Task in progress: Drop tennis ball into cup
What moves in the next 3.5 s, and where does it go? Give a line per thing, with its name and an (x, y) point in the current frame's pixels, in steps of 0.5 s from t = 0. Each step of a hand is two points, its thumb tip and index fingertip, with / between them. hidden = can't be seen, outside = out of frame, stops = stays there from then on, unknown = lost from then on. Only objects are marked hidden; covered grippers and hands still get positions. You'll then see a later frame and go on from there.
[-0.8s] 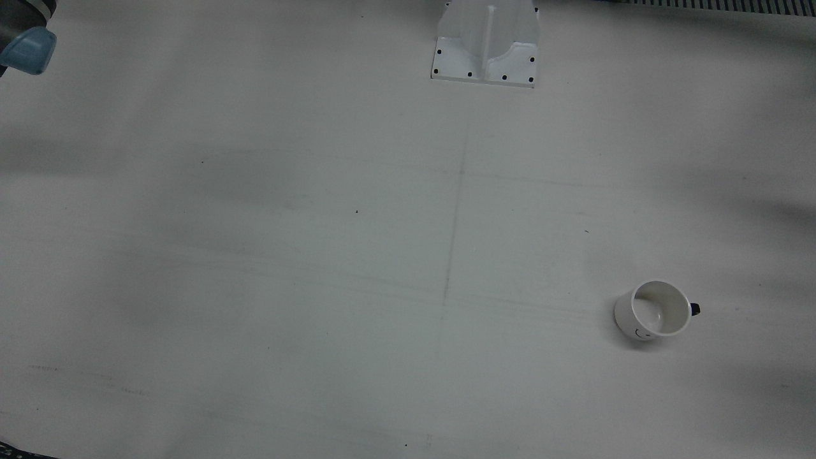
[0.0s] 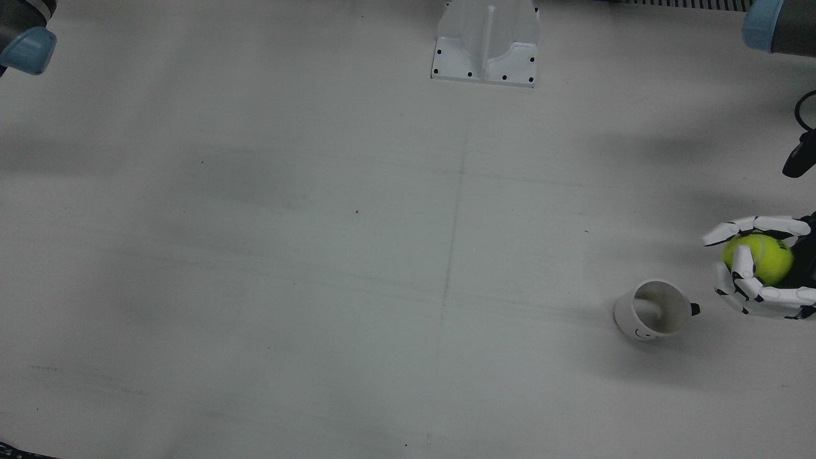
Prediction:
yellow-green tennis ball: (757, 261) (735, 263) (712, 264) (692, 267) (682, 280) (672, 293) (661, 305) (651, 315)
five-fingered robot hand: (705, 242)/(742, 249) (685, 243)/(720, 252) (664, 244)/(698, 255) (649, 246)/(680, 264) (657, 250)/(681, 299) (664, 255)/(683, 333) (683, 262)/(706, 364) (715, 273)/(759, 384)

